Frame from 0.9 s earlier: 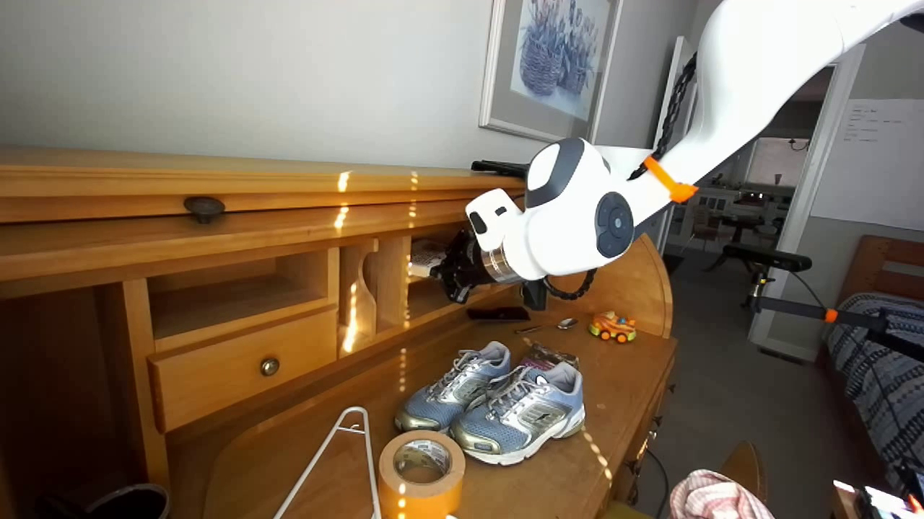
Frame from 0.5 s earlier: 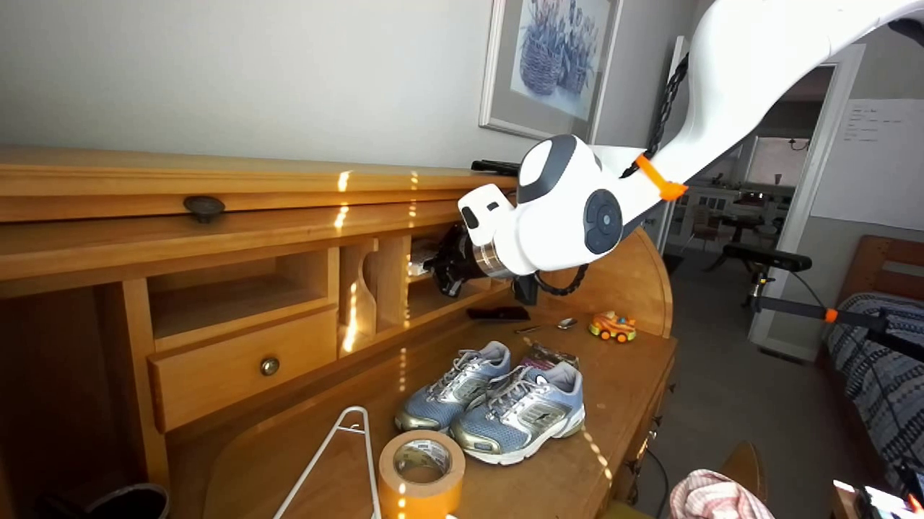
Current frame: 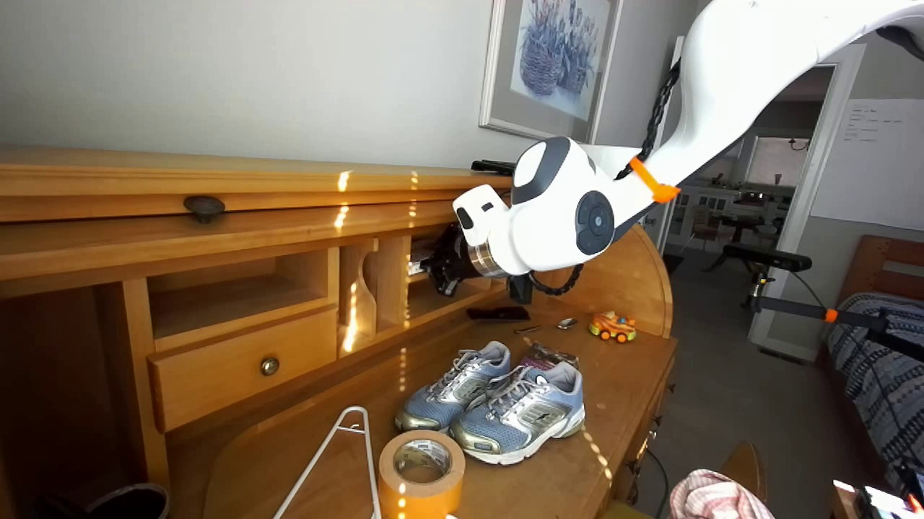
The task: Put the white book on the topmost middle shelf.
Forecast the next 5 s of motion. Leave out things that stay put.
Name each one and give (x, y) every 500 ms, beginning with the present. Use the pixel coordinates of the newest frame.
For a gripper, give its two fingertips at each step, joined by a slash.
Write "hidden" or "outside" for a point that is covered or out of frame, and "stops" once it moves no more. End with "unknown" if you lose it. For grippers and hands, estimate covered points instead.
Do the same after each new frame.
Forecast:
gripper: (423, 266)/(423, 266) (423, 265)/(423, 266) (430, 277)/(430, 277) (485, 330)/(485, 330) (542, 323)/(539, 346) (561, 281)/(548, 312) (577, 253)/(557, 275) (596, 260)/(573, 274) (596, 262)/(573, 275) (591, 280)/(568, 296) (591, 312)/(569, 330)

